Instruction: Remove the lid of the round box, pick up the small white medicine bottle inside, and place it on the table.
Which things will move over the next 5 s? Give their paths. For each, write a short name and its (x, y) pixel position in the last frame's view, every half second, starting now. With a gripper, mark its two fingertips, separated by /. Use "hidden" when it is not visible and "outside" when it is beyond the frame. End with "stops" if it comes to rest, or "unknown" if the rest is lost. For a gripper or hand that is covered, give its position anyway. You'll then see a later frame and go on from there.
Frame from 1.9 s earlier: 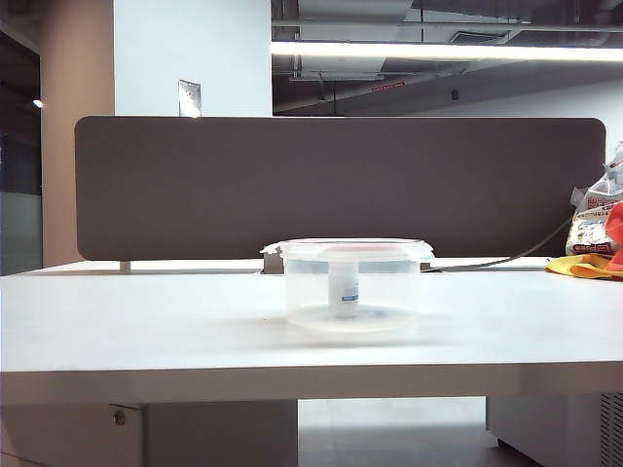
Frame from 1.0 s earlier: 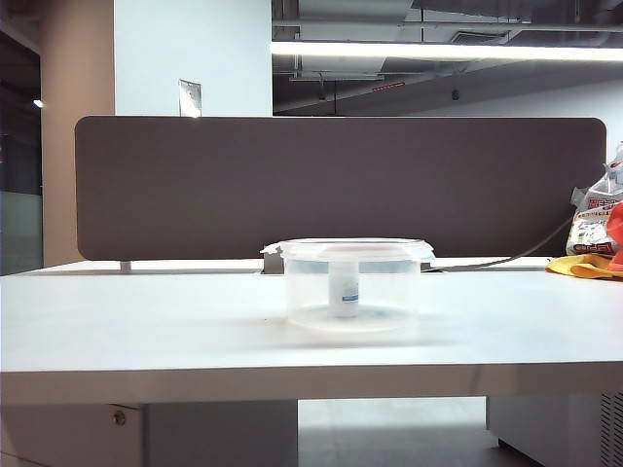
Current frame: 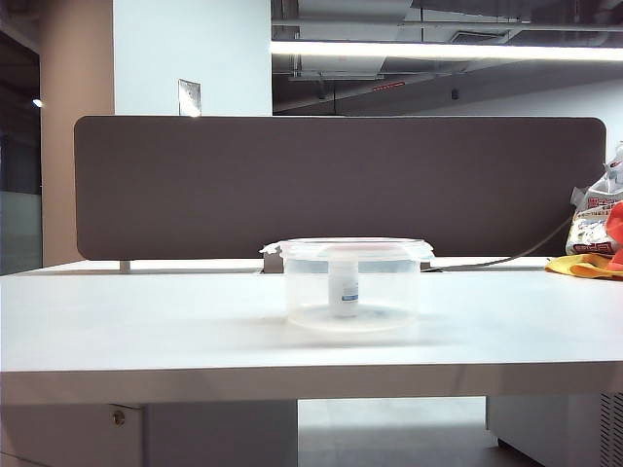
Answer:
translucent round lid: (349, 248) (349, 248) (349, 248) (349, 248) (349, 248) (349, 248) (349, 248) (349, 248) (349, 248) (346, 248) (337, 247)
clear round plastic box: (352, 289) (352, 289) (352, 289) (352, 289) (352, 289) (352, 289) (352, 289) (352, 289) (352, 289) (349, 288) (337, 287)
small white medicine bottle: (344, 286) (344, 286) (344, 286) (344, 286) (344, 286) (344, 286) (344, 286) (344, 286) (344, 286) (340, 285) (329, 284)
robot's left gripper: outside outside outside outside (135, 12)/(138, 9) (128, 21)/(131, 17) stops
robot's right gripper: outside outside (587, 138)/(589, 140) (512, 217)/(528, 231) (471, 230)/(499, 265) (434, 231)/(457, 270) (419, 234)/(440, 274) (420, 235)/(438, 267) (421, 235)/(439, 267) (415, 244)/(424, 261) (415, 247)/(416, 249)

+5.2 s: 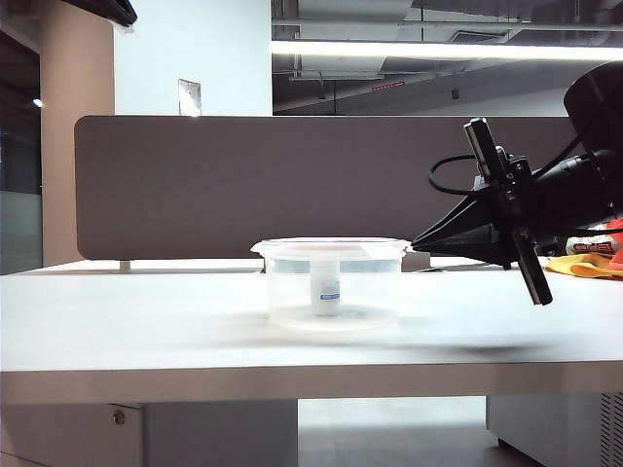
translucent round lid: (334, 247) (334, 247) (334, 247) (334, 247) (334, 247) (334, 247) (326, 243) (326, 230) (324, 205) (288, 185) (308, 148)
clear round plastic box: (333, 287) (333, 287) (333, 287) (333, 287) (333, 287) (333, 287) (329, 287) (331, 286) (336, 285) (308, 288) (315, 286)
small white medicine bottle: (325, 284) (325, 284) (325, 284) (325, 284) (325, 284) (325, 284) (321, 284) (323, 284) (328, 283) (301, 286) (311, 283)
robot's left gripper: (129, 21)/(132, 18) (126, 29)/(130, 26) (137, 20)/(141, 16) outside outside outside outside outside outside outside (199, 21)/(202, 18)
robot's right gripper: (414, 246)/(415, 248) (407, 212)/(418, 237) (423, 214)/(436, 240) (435, 227)/(456, 268) (427, 211)/(444, 253) (404, 216)/(417, 255) (410, 225)/(412, 233) (410, 226)/(410, 228) (399, 162)/(399, 164) (342, 129)/(342, 132) (336, 66)/(335, 68)

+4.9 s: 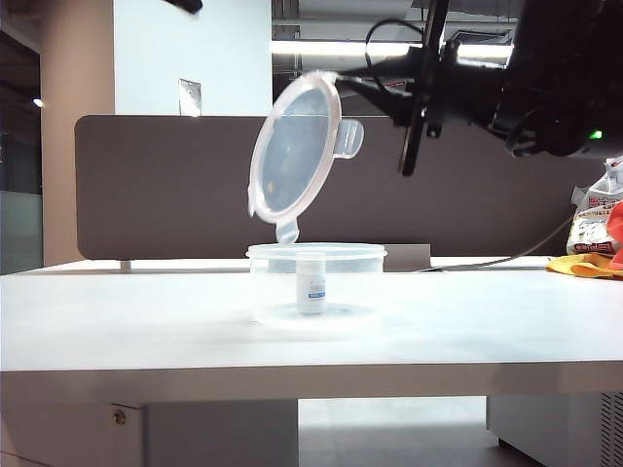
translucent round lid: (296, 148) (355, 146) (426, 159) (482, 195) (472, 228) (460, 244) (428, 277) (435, 298) stops
clear round plastic box: (315, 286) (315, 286) (315, 286) (315, 286) (315, 286) (314, 286) (306, 286) stops
robot's left gripper: (196, 12)/(199, 9) (197, 25)/(200, 22) (196, 26)/(199, 23) (196, 26)/(200, 23) (197, 26)/(200, 22) (195, 27)/(198, 24) (190, 30)/(193, 27) (190, 30)/(193, 27) (185, 34)/(188, 30) (203, 47)/(206, 44) (198, 52)/(201, 49)
robot's right gripper: (338, 76)/(338, 78) (355, 58)/(355, 61) (467, 93)/(467, 95) (518, 139)/(518, 141) (500, 175)/(500, 177) (488, 162)/(498, 199) (484, 136)/(490, 174) (363, 132)/(363, 138) (326, 85)/(327, 87) (342, 79)/(342, 81) (387, 117)/(387, 118)

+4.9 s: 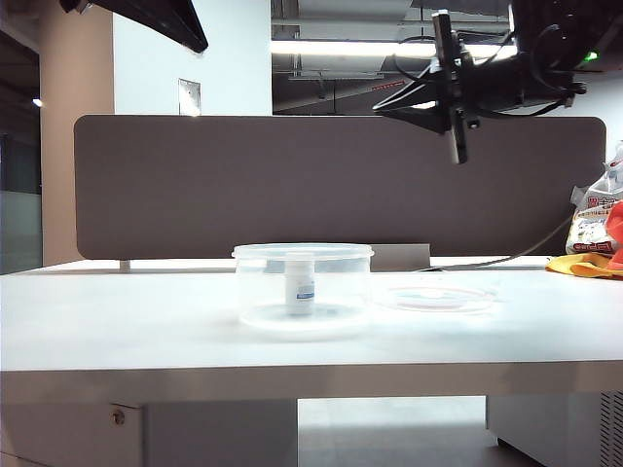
robot's left gripper: (201, 49)/(204, 47) (180, 65)/(183, 63) (178, 66)/(181, 64) (198, 53)/(201, 51) (249, 128)/(252, 126) (283, 159)/(296, 152) (277, 215)/(298, 206) (269, 223)/(315, 204) (275, 238)/(318, 223) (281, 270)/(327, 255) (282, 275)/(328, 264)
robot's right gripper: (375, 110)/(376, 112) (424, 149)/(425, 150) (447, 144)/(448, 145) (417, 70)/(418, 71) (399, 59)/(400, 60) (403, 64)/(411, 67) stops

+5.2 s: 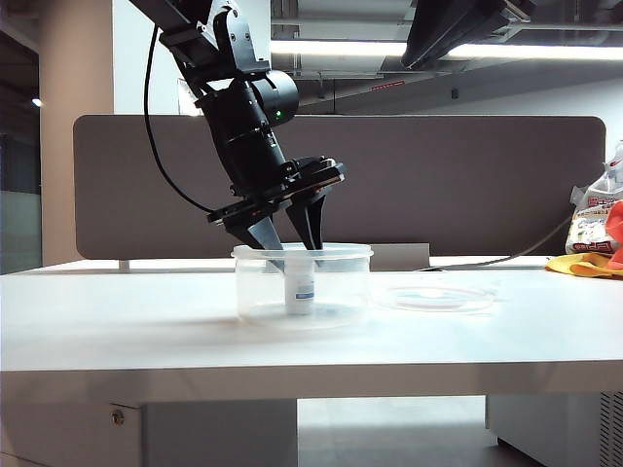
small white medicine bottle: (300, 283) (305, 282) (300, 264) (288, 222) (244, 210) (212, 216) (204, 249) (202, 266) (202, 274) (203, 280) (203, 282)
robot's left gripper: (289, 272)/(322, 264) (294, 267)/(320, 261) (291, 264)/(317, 258) (278, 209)/(300, 205) (229, 196)/(250, 192) (201, 197)/(222, 194) (196, 232)/(217, 231) (196, 250)/(217, 249) (196, 260)/(217, 259) (196, 265)/(217, 264) (184, 268)/(232, 266)

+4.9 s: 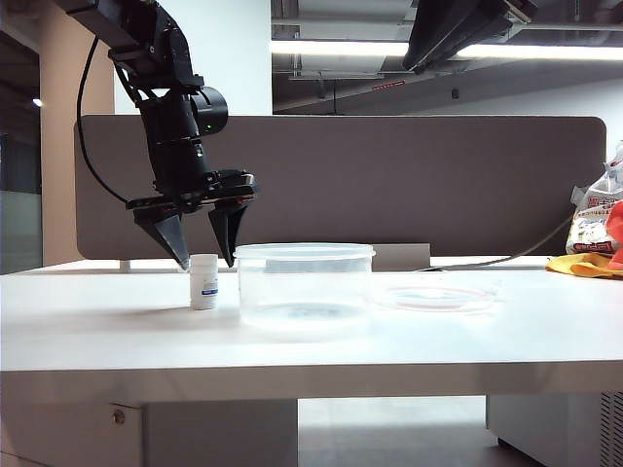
robot's left gripper: (185, 268)/(230, 267) (183, 230)/(234, 226) (161, 78)/(213, 69) (118, 20)/(174, 2) outside/(56, 53) outside/(14, 22) outside outside outside outside outside
robot's right gripper: (405, 67)/(414, 72) (407, 68)/(413, 71) (508, 19)/(509, 19) outside outside stops

